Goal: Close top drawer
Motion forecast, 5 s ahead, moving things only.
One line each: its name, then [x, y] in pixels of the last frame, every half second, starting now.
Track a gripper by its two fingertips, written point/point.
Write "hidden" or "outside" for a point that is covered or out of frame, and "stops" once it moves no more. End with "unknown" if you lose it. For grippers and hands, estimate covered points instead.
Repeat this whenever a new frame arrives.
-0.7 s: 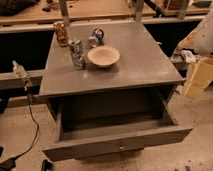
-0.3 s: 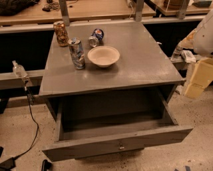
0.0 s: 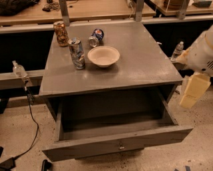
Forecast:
grey wooden top drawer: [116, 124] [116, 124] [116, 124] [116, 124] [116, 124] [116, 124] [116, 124] [116, 124] [116, 124] [116, 123] [114, 118]
gripper with yellow fingers: [176, 60]/[184, 106] [170, 76]/[174, 119] [165, 91]/[170, 129] [162, 105]/[168, 136] [158, 120]/[165, 144] [155, 131]/[160, 146] [152, 143]/[154, 147] [142, 150]/[144, 155] [135, 156]/[137, 161] [134, 152]/[135, 157] [134, 144]/[135, 148]

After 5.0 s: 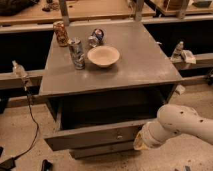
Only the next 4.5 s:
grey wooden top drawer: [114, 118] [113, 114] [112, 112] [112, 110] [110, 107] [110, 105] stops
gripper with yellow fingers: [134, 144]/[135, 148] [134, 141]/[135, 144] [134, 134]/[135, 137] [133, 127]/[134, 130] [129, 122]/[130, 125] [127, 119]/[128, 122] [128, 120]/[129, 123] [132, 122]/[134, 125] [135, 123]/[136, 126] [135, 124]/[136, 127]

